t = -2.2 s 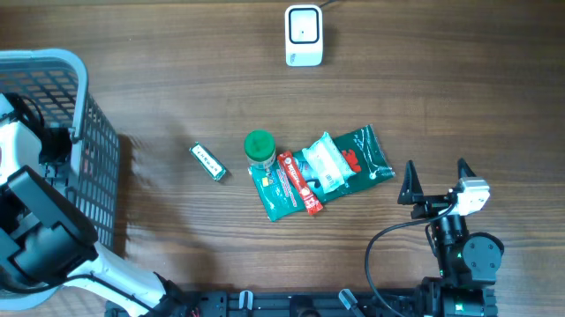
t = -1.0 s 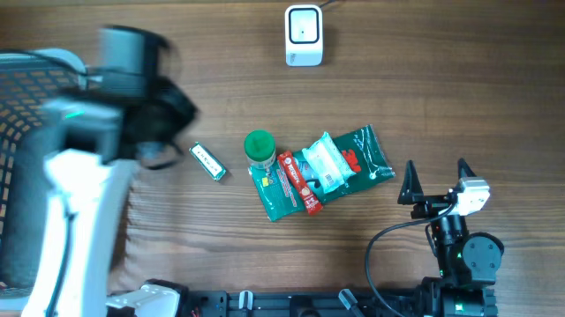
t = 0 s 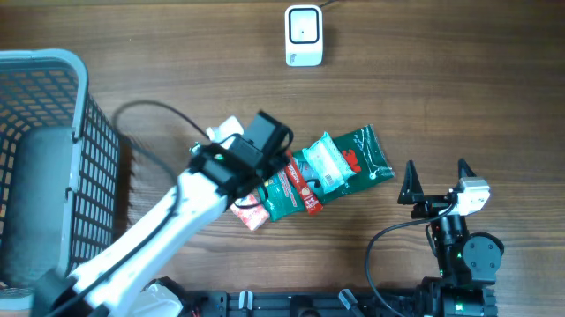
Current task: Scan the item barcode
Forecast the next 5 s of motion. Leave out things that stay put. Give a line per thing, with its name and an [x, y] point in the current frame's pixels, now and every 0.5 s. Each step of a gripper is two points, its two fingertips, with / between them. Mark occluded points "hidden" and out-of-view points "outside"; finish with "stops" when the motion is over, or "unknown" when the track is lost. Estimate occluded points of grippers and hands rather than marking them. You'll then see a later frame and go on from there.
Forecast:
robot's left gripper: [252, 176]/[281, 155] outside outside outside outside outside outside outside/[62, 282] [86, 203]/[148, 191] [117, 199]/[172, 191] [119, 200]/[174, 193]
robot's right gripper: [410, 162]/[458, 160] [410, 162]/[458, 160] [410, 162]/[458, 160] [410, 162]/[458, 160] [410, 162]/[458, 160] [410, 162]/[458, 160] [410, 162]/[457, 160] [441, 152]/[431, 155] [382, 107]/[419, 116] [328, 133]/[354, 128] [323, 157]/[345, 153]

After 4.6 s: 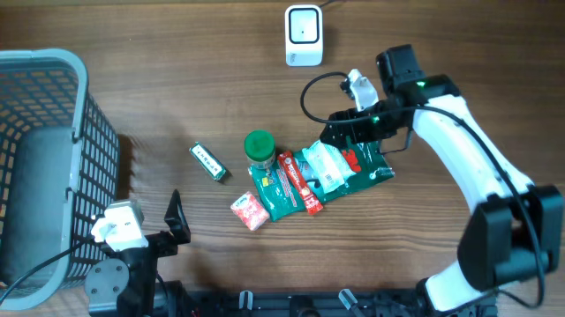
light teal wipes packet: [328, 163] [328, 163] [331, 154] [334, 144] [357, 129] hidden hidden hidden [312, 17] hidden hidden
robot's left gripper: [119, 199]/[173, 192] [121, 202]/[174, 194] [130, 219]/[181, 212] stops
robot's right gripper: [322, 138]/[351, 132] [324, 158]/[342, 154] [321, 162]/[322, 162] [332, 134]/[333, 136] [382, 110]/[384, 110] [379, 108]/[382, 109] [391, 9]/[394, 8] outside [309, 18]/[311, 17] [484, 16]/[486, 16] outside

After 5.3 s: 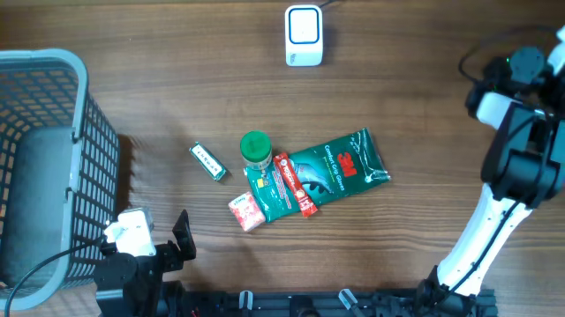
red stick sachet: [295, 185] [295, 185] [295, 185] [295, 185] [295, 185] [295, 185] [301, 140] [312, 110] [340, 106] [385, 109] [316, 26]
green-lidded jar: [256, 150] [256, 150] [256, 150] [256, 150] [256, 150] [256, 150] [250, 142] [246, 137] stops
robot's right gripper: outside outside outside [294, 138]/[327, 117] [268, 190]/[291, 166] [288, 187]/[301, 177] [289, 178]/[290, 177] [313, 99]/[313, 99] [320, 95]/[320, 96] [397, 85]/[397, 85] outside

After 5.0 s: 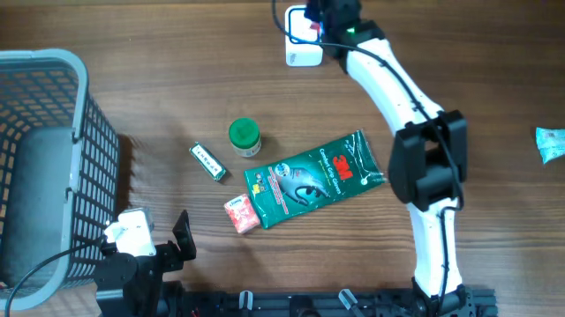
red stick sachet: [316, 26] [326, 42] [510, 115] [534, 116] stops
green-lidded jar: [245, 137] [245, 137] [245, 137] [245, 137] [245, 137] [255, 135] [306, 122] [317, 120] [318, 120] [325, 118] [359, 122]
robot's right gripper: outside [343, 12]/[343, 13] outside [469, 48]/[493, 88] [212, 101]/[254, 93] [219, 141]/[256, 132] [291, 126]/[318, 125] [290, 101]/[332, 110] [301, 120]/[337, 126] [313, 128]/[338, 133] [335, 110]/[356, 122]

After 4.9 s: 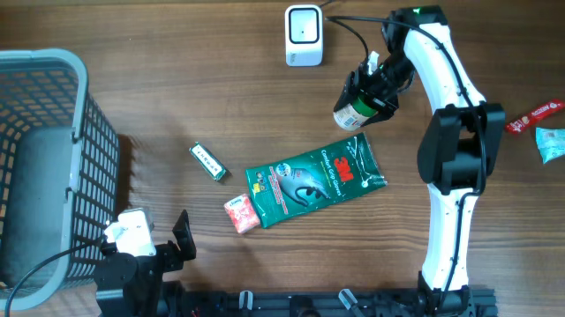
green-lidded jar: [355, 113] [374, 158] [365, 142] [355, 127] [351, 42] [312, 11] hidden [524, 125] hidden hidden [524, 125]
robot's right gripper: [336, 111]/[358, 123] [353, 152]/[379, 162] [338, 167]/[359, 187] [338, 166]/[356, 185] [334, 39]/[357, 46] [297, 8]/[321, 13] [438, 8]/[464, 24] [515, 109]/[537, 131] [432, 48]/[455, 83] [194, 164]/[228, 145] [195, 161]/[221, 141]

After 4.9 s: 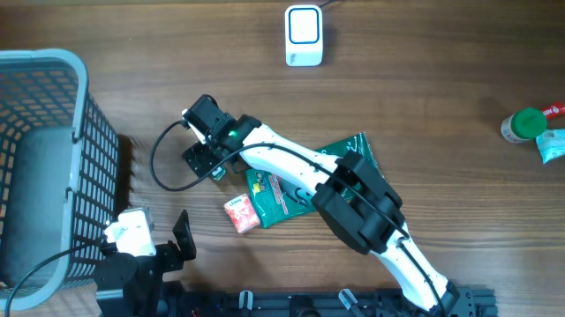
green 3M gloves pack: [316, 180] [327, 181] [339, 182] [348, 183] stops
slim green and white box: [207, 161] [223, 163] [238, 166] [251, 167] [253, 164] [263, 154] [266, 159] [262, 171] [281, 149] [298, 128] [299, 125]
robot's right gripper: [192, 162]/[220, 140] [197, 163]/[213, 152] [242, 171]/[261, 161] [229, 163]/[256, 152] [238, 164]/[256, 158] [252, 144]/[260, 145] [255, 144]/[260, 150] [253, 165]/[258, 169] [295, 160]/[305, 157] [301, 107]/[332, 100] [291, 121]/[304, 122]

